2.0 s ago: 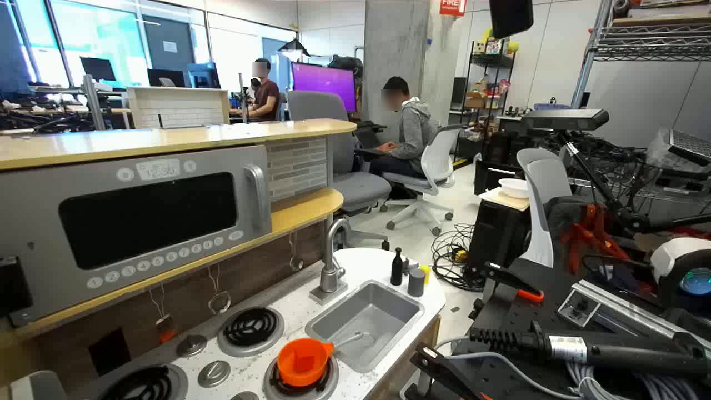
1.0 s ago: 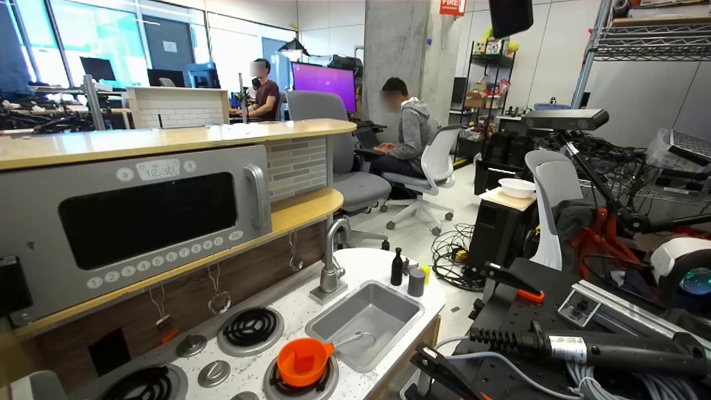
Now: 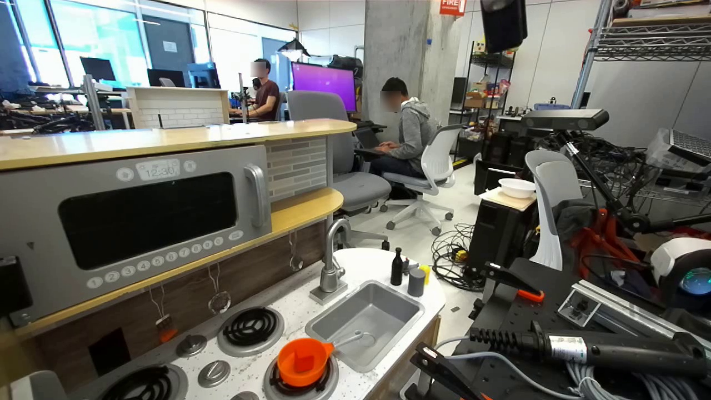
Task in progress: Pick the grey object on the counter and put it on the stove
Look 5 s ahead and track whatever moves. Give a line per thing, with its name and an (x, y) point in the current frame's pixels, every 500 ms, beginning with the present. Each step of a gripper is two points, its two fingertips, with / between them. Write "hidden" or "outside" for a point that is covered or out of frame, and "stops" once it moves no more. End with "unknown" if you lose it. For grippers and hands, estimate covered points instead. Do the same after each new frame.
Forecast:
gripper: (514, 41)/(505, 48) (468, 129)/(449, 152) (459, 224)/(441, 249) (456, 262)/(436, 286) (451, 274)/(429, 294) (450, 271)/(428, 288) (448, 265)/(426, 279) (448, 270)/(427, 284) (449, 269)/(429, 284) (441, 267)/(422, 281) (434, 262)/(416, 277)

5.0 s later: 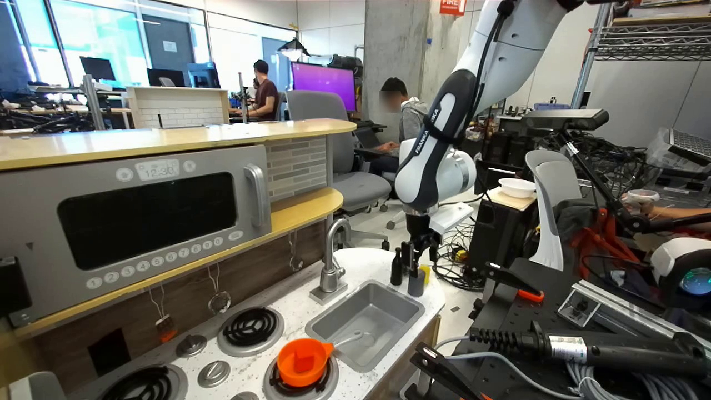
grey cup: (417, 282) (417, 282) (417, 282) (416, 284) (405, 284) (382, 288) (350, 304) (301, 371) hidden hidden hidden
gripper: (434, 262)/(416, 277) (429, 267)/(412, 283) (425, 272)/(411, 286) (425, 281)/(418, 288) (414, 278)/(409, 288) (391, 277)/(387, 290) (362, 289)/(356, 306) (320, 335)/(310, 360) (282, 395)/outside outside outside

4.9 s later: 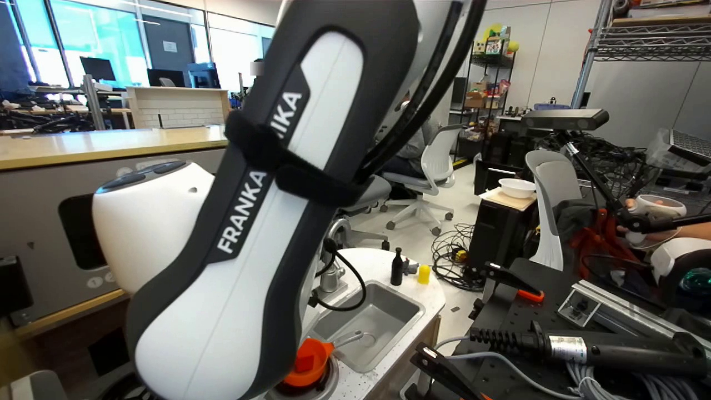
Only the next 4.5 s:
gripper: outside outside outside outside outside outside outside outside (297, 388)/outside (306, 363)/outside

